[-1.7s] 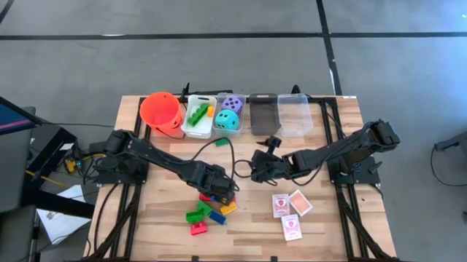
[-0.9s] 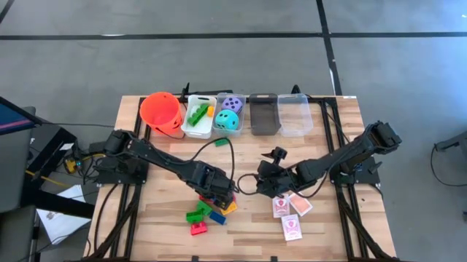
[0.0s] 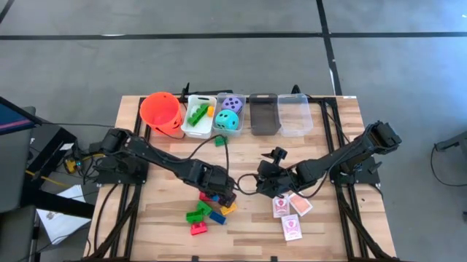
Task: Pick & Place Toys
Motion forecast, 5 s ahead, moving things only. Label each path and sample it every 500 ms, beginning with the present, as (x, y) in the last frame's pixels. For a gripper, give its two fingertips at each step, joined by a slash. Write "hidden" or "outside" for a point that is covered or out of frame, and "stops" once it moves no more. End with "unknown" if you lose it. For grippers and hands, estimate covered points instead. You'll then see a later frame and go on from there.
blue toy block: (215, 196) (215, 196) hidden hidden hidden hidden (218, 127) (217, 118) (215, 107) (211, 103) hidden
robot's left gripper: (216, 193)/(227, 200) (209, 190)/(220, 197) (210, 189)/(221, 196) (209, 191)/(220, 198) (212, 194)/(216, 198) (217, 172)/(221, 177) (216, 136)/(221, 141) (214, 115)/(219, 120) (210, 105)/(215, 109) (209, 103)/(213, 106) (201, 105)/(205, 109)
robot's right gripper: (253, 173)/(262, 155) (253, 173)/(262, 155) (253, 173)/(262, 155) (253, 173)/(262, 155) (253, 173)/(262, 155) (250, 186)/(259, 168) (254, 190)/(265, 171) (242, 193)/(254, 174) (235, 194)/(244, 174) (237, 202)/(243, 181) (236, 201)/(241, 180)

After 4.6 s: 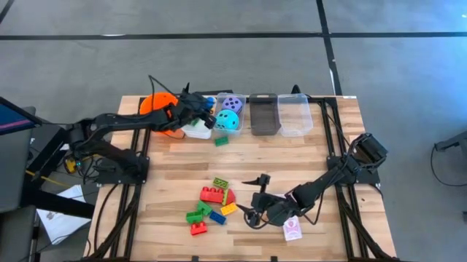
blue toy block: (210, 102) hidden hidden hidden (207, 127) stops
robot's left gripper: (208, 103)/(212, 106) (199, 106)/(204, 110) (199, 110)/(208, 117) (224, 138)/(226, 148) (217, 177)/(215, 193) (207, 191)/(205, 206) (196, 206)/(194, 220) (193, 210)/(192, 223) (191, 215)/(190, 227) (188, 222)/(187, 226) (188, 224)/(188, 225)

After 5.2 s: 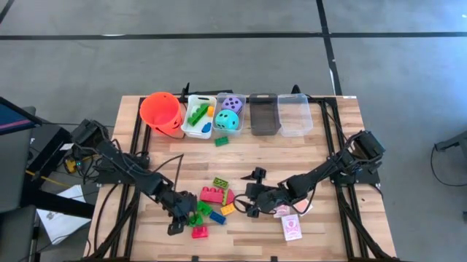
green toy block: (195, 220) (204, 189) (198, 134) (200, 108) (207, 115) stops
green toy block: (204, 208) (204, 208) (204, 208) (204, 208) (204, 208) (204, 208) (204, 208) (204, 208) (205, 209) (207, 203) (208, 198)
robot's left gripper: (188, 226)/(188, 226) (201, 193)/(201, 193) (200, 131)/(200, 131) (198, 109)/(198, 109) (204, 114)/(207, 117) (221, 154)/(220, 160) (210, 191)/(208, 198) (209, 196)/(206, 207) (210, 203)/(205, 215) (208, 205)/(203, 216) (206, 207)/(203, 215)

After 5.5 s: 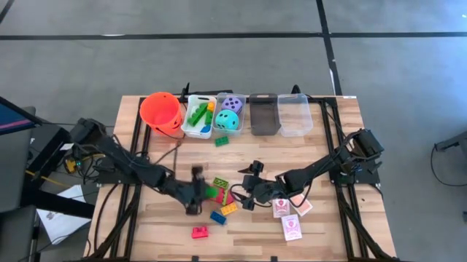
green toy block: (210, 192) (206, 166) (203, 141) (200, 120) stops
robot's left gripper: (214, 188)/(213, 196) (199, 118)/(205, 124) (199, 108)/(207, 117) (214, 153)/(213, 166) (213, 182)/(211, 196) (211, 184)/(209, 198) (207, 187)/(205, 201) (205, 189)/(203, 203) (201, 189)/(200, 203) (199, 188)/(199, 201) (201, 187)/(201, 199)

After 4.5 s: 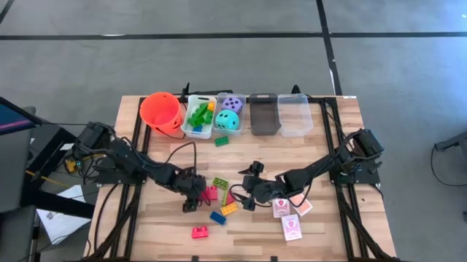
large red toy block: (207, 194) (208, 192) (211, 176) (199, 127) (198, 113) (200, 109) stops
robot's left gripper: (199, 188)/(199, 201) (201, 187)/(201, 199) (206, 176)/(207, 189) (192, 123)/(202, 132) (186, 106)/(198, 115) (206, 122)/(214, 135) (219, 148)/(220, 165) (219, 166)/(217, 184) (229, 174)/(228, 192) (231, 174)/(230, 193) (232, 171)/(231, 190)
robot's right gripper: (234, 193)/(239, 173) (234, 193)/(239, 173) (234, 192)/(239, 173) (234, 192)/(239, 173) (234, 192)/(239, 173) (234, 192)/(239, 173) (233, 193)/(238, 173) (233, 193)/(238, 173) (233, 192)/(238, 172) (230, 183)/(237, 165) (225, 178)/(233, 160)

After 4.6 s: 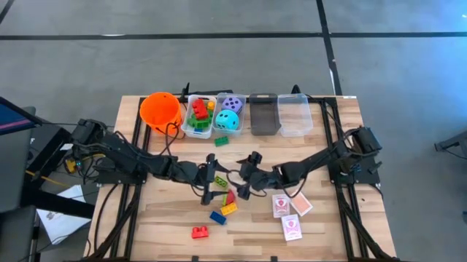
robot's left gripper: (232, 173)/(230, 192) (232, 171)/(231, 190) (231, 175)/(230, 193) (232, 179)/(228, 197) (226, 183)/(222, 201) (210, 200)/(209, 217) (200, 215)/(201, 233) (196, 224)/(198, 241) (196, 223)/(198, 240) (196, 223)/(198, 234) (201, 222)/(201, 228)
robot's right gripper: (230, 181)/(237, 162) (223, 179)/(231, 160) (220, 187)/(226, 168) (243, 193)/(252, 174) (246, 202)/(255, 185) (242, 193)/(252, 175) (236, 180)/(245, 163) (233, 174)/(242, 158) (233, 178)/(242, 161) stops

